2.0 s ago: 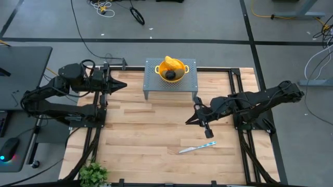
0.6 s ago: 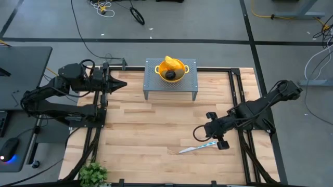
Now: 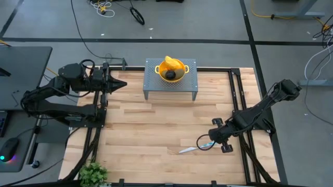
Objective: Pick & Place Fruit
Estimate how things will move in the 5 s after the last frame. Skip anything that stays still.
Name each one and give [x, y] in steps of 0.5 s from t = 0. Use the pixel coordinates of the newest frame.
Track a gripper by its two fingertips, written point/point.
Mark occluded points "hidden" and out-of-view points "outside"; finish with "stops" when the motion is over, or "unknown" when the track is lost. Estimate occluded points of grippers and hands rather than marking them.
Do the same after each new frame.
knife with blue patterned handle: [198, 148] [198, 148] [198, 148] [198, 148] [198, 148] [198, 148] [198, 148] [198, 147] [198, 149] [195, 149] [190, 149]
robot's right gripper: [215, 140]/[215, 140] [213, 142]/[213, 142] [214, 146]/[212, 139] [215, 149]/[212, 140] [215, 148]/[212, 140] [215, 148]/[212, 140] [215, 146]/[213, 142] [214, 146]/[213, 143] [215, 148]/[214, 145] [212, 147]/[211, 145] [208, 147]/[207, 145]

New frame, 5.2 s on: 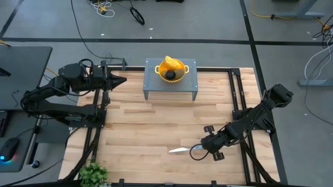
knife with blue patterned handle: [188, 149] [184, 144] [180, 139] [177, 130] [181, 110] [188, 95] [189, 82] [189, 68] [192, 60] [195, 56] [199, 52]
robot's right gripper: [207, 148]/[206, 146] [201, 148]/[200, 146] [193, 140]/[193, 137] [192, 136]/[192, 134] [195, 122]/[194, 119] [198, 112]/[198, 109] [197, 99]/[198, 97] [198, 82]/[199, 80] [203, 72]/[204, 70] [206, 67]/[207, 65] [205, 71]/[206, 70]

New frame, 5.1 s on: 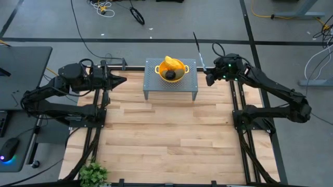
knife with blue patterned handle: [199, 51] [202, 53] [198, 59] [191, 65] [190, 68] [190, 71] [189, 72] stops
robot's right gripper: [204, 72]/[205, 71] [203, 73]/[204, 73] [198, 77]/[199, 77] [192, 82]/[193, 82] [189, 85]/[191, 85] [189, 86]/[191, 86] [189, 87]/[190, 88] [189, 88]/[191, 88] [188, 87]/[191, 88] stops

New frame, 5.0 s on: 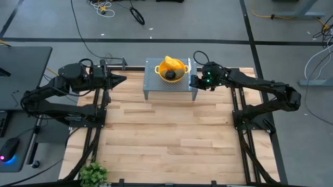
robot's right gripper: [190, 85]/[193, 86] [190, 84]/[193, 85] [197, 77]/[198, 77] [207, 68]/[207, 68] [219, 65]/[219, 65] [225, 65]/[225, 65] [224, 65]/[224, 65] [224, 66]/[224, 66] [223, 67]/[223, 67] [223, 66]/[223, 66] [216, 89]/[216, 89]

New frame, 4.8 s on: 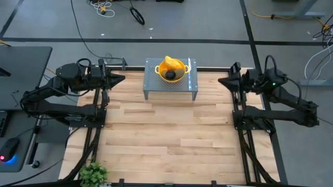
robot's left gripper: [125, 77]/[126, 78] [125, 77]/[126, 78] [125, 77]/[126, 78] [125, 77]/[126, 78] [125, 77]/[126, 78] [125, 77]/[126, 78] [125, 77]/[126, 78] [124, 75]/[125, 76] [129, 84]/[129, 85] [130, 106]/[130, 107] [129, 105]/[128, 106]
robot's right gripper: [219, 79]/[219, 79] [216, 98]/[216, 98] [212, 104]/[212, 104] [211, 104]/[211, 104] [209, 109]/[209, 109] stops

